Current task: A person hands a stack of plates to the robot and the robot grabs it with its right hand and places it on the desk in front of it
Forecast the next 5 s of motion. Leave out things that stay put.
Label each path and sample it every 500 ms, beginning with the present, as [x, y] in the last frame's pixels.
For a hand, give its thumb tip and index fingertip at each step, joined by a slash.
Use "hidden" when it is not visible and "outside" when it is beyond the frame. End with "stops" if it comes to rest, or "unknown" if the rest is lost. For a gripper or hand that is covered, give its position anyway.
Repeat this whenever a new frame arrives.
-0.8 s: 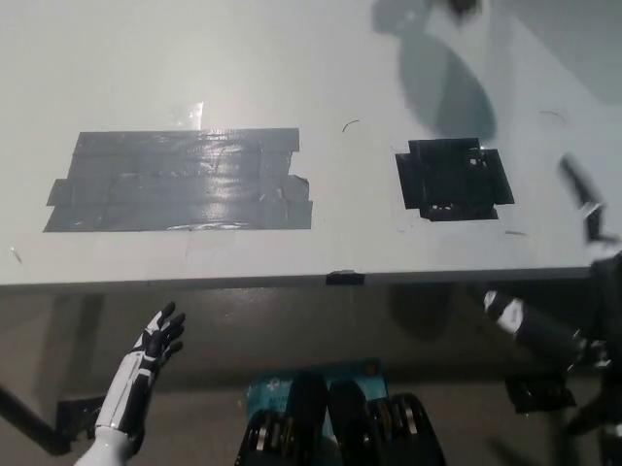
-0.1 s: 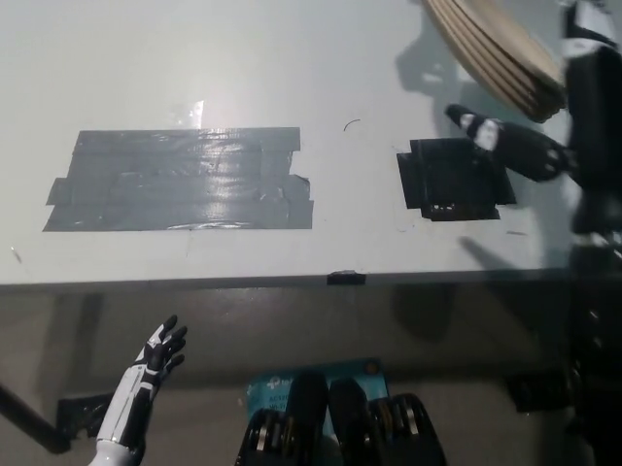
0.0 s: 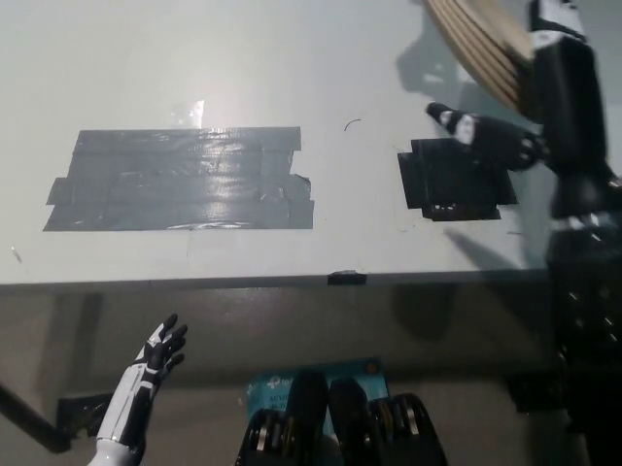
stack of beige paper plates: [504, 37] [450, 40] [436, 45] [427, 56] [446, 59] [510, 4] [533, 0] [476, 122] [459, 143] [457, 161] [467, 183]
left robot hand: [183, 356]/[176, 315] [185, 344]/[177, 304] [185, 336]/[177, 297] [186, 332]/[178, 292] [186, 330]/[178, 290] [187, 322]/[179, 283] [184, 319]/[176, 280] [189, 322]/[179, 279] [191, 325]/[181, 281] [192, 327]/[181, 281] [195, 322]/[182, 275]
right robot hand: [429, 108]/[535, 0] [381, 76]/[457, 0] [378, 98]/[420, 10] [392, 109]/[403, 36] [431, 97]/[432, 45] [477, 31]/[507, 0] [496, 26]/[530, 0] [457, 172]/[441, 118] [446, 179]/[431, 93] [427, 170]/[427, 63] [432, 206]/[432, 88]

